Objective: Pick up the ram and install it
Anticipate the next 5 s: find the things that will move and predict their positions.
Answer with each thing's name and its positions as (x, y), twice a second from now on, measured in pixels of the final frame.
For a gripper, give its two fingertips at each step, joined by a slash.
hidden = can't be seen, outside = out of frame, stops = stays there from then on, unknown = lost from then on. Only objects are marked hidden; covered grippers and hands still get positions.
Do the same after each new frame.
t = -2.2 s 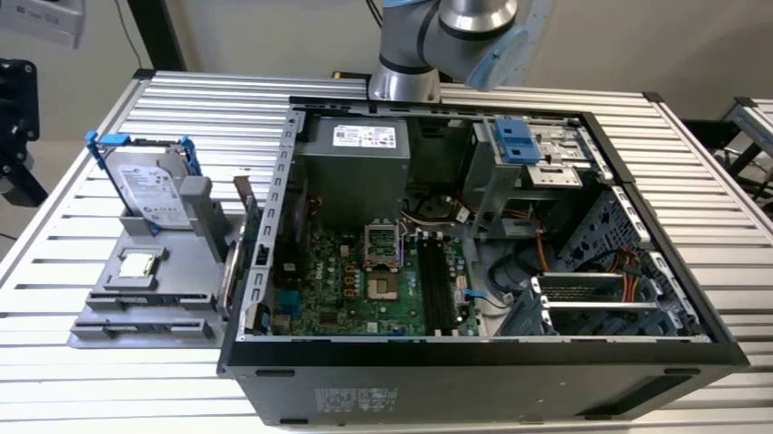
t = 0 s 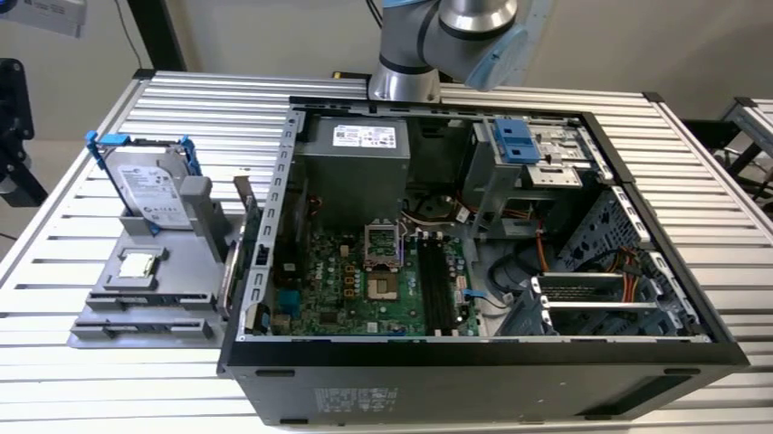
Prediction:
gripper: (32, 199)/(32, 199) (32, 199)/(32, 199) (44, 159)/(2, 226) (46, 152)/outside (45, 152)/outside (45, 152)/outside (45, 152)/outside (45, 152)/outside (47, 155)/(1, 234) (55, 162)/(11, 240) (65, 169)/(24, 247)

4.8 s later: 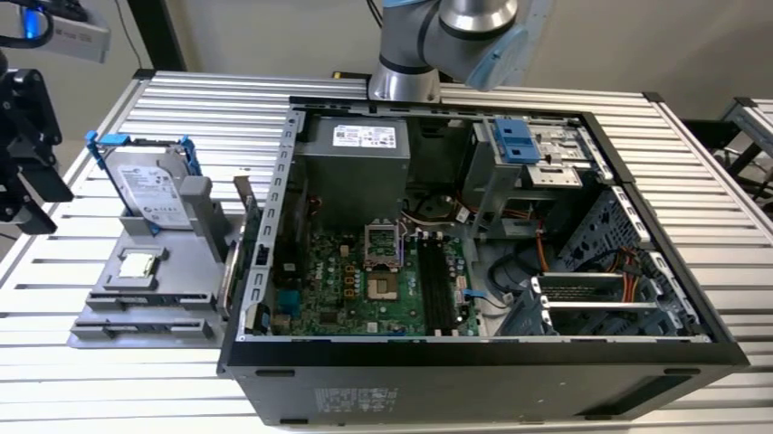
gripper: (63, 166)/(20, 244) (68, 173)/(27, 250) (72, 178)/(33, 256) (76, 184)/(38, 260) (79, 188)/(42, 264) (82, 192)/(46, 268) (86, 196)/(51, 272) (88, 200)/(54, 276) (91, 204)/(58, 280) (94, 208)/(61, 283) (96, 212)/(65, 287)

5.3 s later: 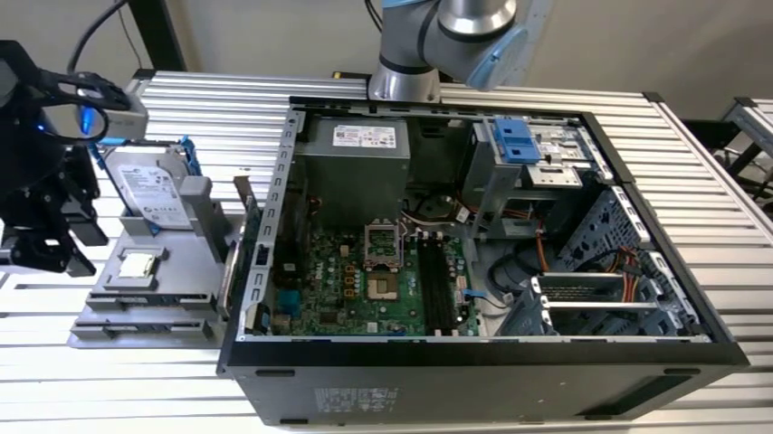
gripper: (98, 214)/(67, 289) (100, 218)/(70, 292) (103, 223)/(73, 297) (103, 230)/(73, 305) (103, 238)/(73, 314) (105, 242)/(76, 318) (108, 246)/(80, 321) (110, 250)/(83, 325) (113, 253)/(86, 327) (115, 256)/(89, 330) (118, 260)/(92, 333)

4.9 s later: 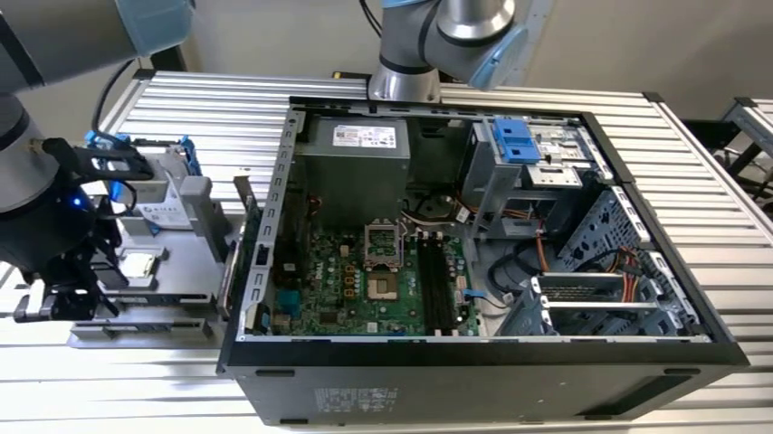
gripper: (117, 259)/(92, 332) (121, 262)/(96, 335) (124, 265)/(100, 338) (124, 267)/(101, 340) (125, 269)/(101, 341) (124, 271)/(101, 343) (127, 275)/(104, 346) (128, 278)/(106, 349) (129, 281)/(107, 351) stops

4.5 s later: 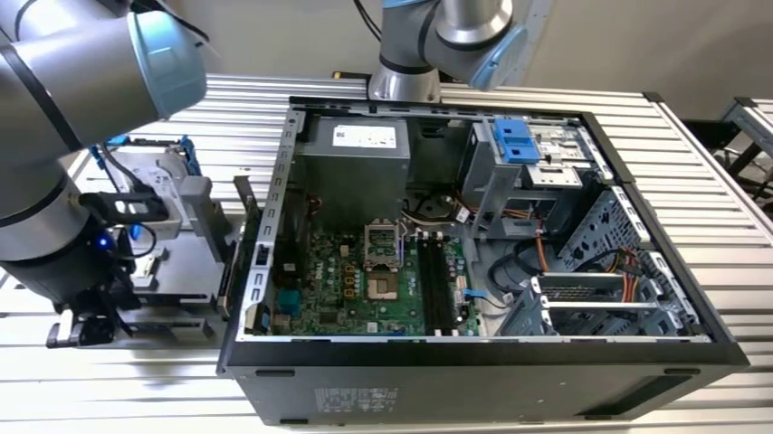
gripper: (130, 283)/(108, 353) (132, 285)/(108, 355) (132, 285)/(109, 355) (132, 286)/(109, 355) (132, 286)/(109, 356) (132, 286)/(109, 355) (132, 285)/(108, 355) (132, 285)/(108, 355) (126, 317)/(122, 328) stops

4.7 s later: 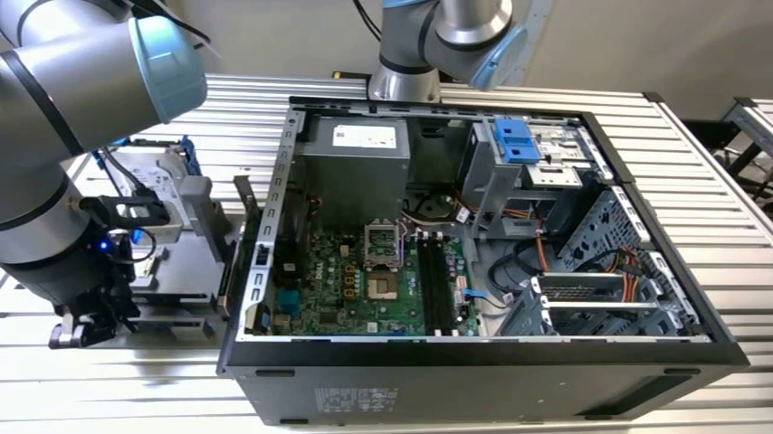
RAM stick: (140, 324) (140, 323) (141, 321) (141, 320) (140, 318) (138, 316) (136, 313) (134, 311) (131, 308) (129, 306) (127, 304)
gripper: (124, 323)/(124, 323) (125, 323)/(125, 323) (124, 323)/(124, 323) (124, 322)/(124, 322) (123, 321)/(123, 321) (121, 319)/(121, 319) (119, 316)/(119, 316) (117, 314)/(117, 314) (115, 312)/(115, 312) (113, 309)/(113, 309) (110, 306)/(110, 306)

